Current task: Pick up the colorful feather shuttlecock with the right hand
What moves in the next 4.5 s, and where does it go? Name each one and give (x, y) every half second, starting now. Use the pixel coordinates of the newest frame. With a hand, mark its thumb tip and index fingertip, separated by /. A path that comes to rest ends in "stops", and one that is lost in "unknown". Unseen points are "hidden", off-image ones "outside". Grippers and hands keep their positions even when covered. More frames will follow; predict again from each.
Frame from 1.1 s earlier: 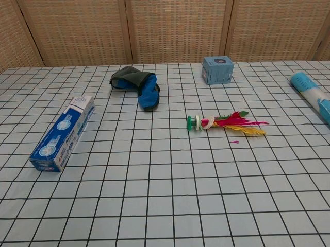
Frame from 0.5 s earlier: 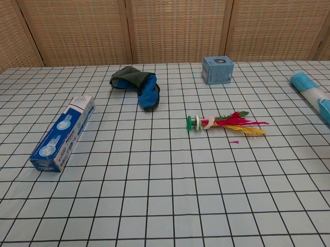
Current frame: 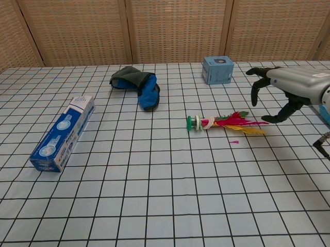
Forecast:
colorful feather shuttlecock: (227, 123) (227, 123) (227, 123) (227, 121) (233, 110) (252, 90) (256, 89) (264, 89) (275, 87) (274, 87)
right robot hand: (262, 118)/(254, 105) (255, 124)/(250, 117) (253, 125)/(250, 120) (252, 118)/(250, 116) (251, 98)/(250, 96) (262, 69)/(260, 66) (263, 83)/(257, 72) (281, 88)/(268, 50) (310, 75)/(289, 7) outside

